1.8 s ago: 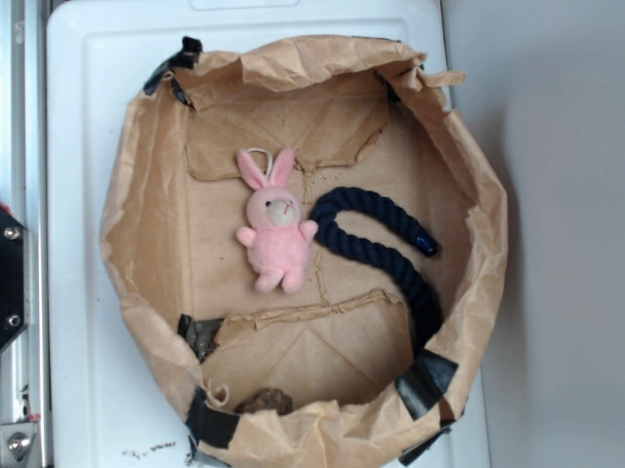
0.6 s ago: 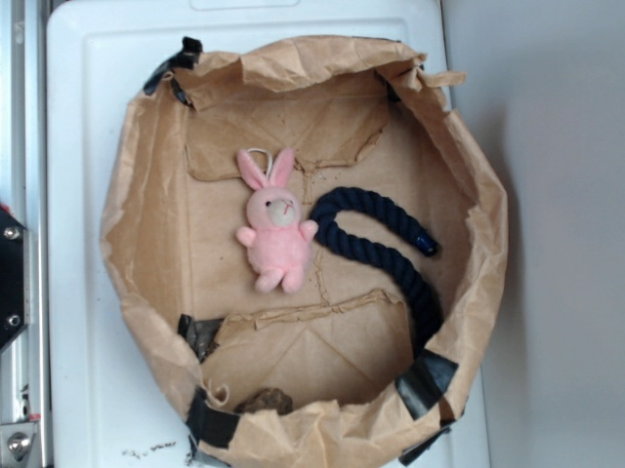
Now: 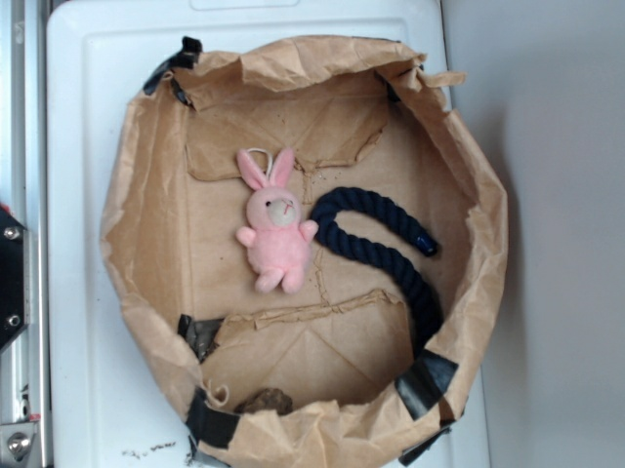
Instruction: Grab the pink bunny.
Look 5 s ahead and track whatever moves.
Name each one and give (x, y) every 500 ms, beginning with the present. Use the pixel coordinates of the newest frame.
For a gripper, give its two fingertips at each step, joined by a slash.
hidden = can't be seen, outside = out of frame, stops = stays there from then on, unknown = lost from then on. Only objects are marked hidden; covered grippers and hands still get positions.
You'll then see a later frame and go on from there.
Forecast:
black robot gripper: outside (103, 244)/(107, 329) (170, 234)/(177, 318) (172, 240)/(180, 323) (173, 245)/(183, 328) (132, 138)/(155, 218) (91, 21)/(126, 96) (100, 33)/(138, 104) (177, 119)/(228, 187) (302, 113)/(365, 175) (353, 105)/(407, 162)

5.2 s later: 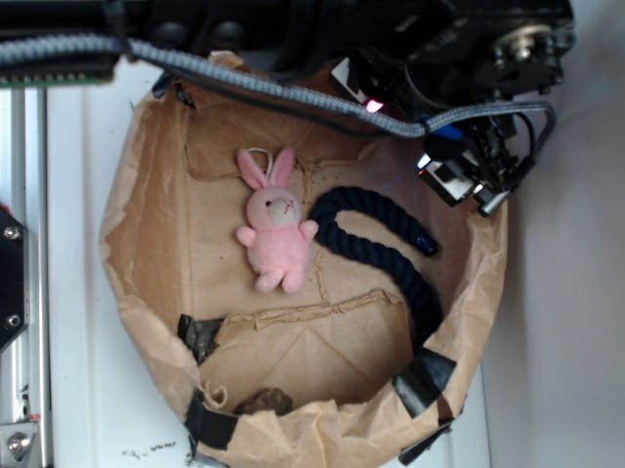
black robot gripper: (373, 106)/(423, 163) (372, 105)/(423, 161) (369, 101)/(425, 153) (355, 113)/(404, 168) (358, 125)/(405, 184) (374, 116)/(414, 184) (375, 108)/(411, 176) (353, 119)/(391, 183) (294, 146)/(333, 212) (260, 181)/(300, 244) (253, 197)/(290, 258)

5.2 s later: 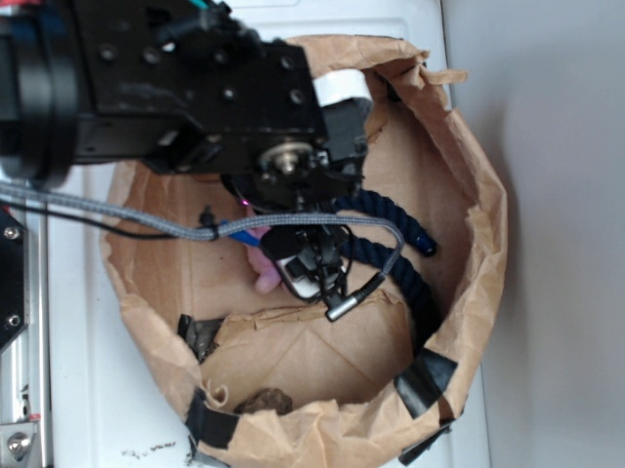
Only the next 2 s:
pink plush bunny: (275, 228) (274, 229) (256, 233) (167, 254) (47, 285)
black robot gripper: (250, 203)/(286, 263) (252, 219)/(292, 270) (233, 230)/(267, 281) (137, 247)/(166, 310) (12, 268)/(37, 346)

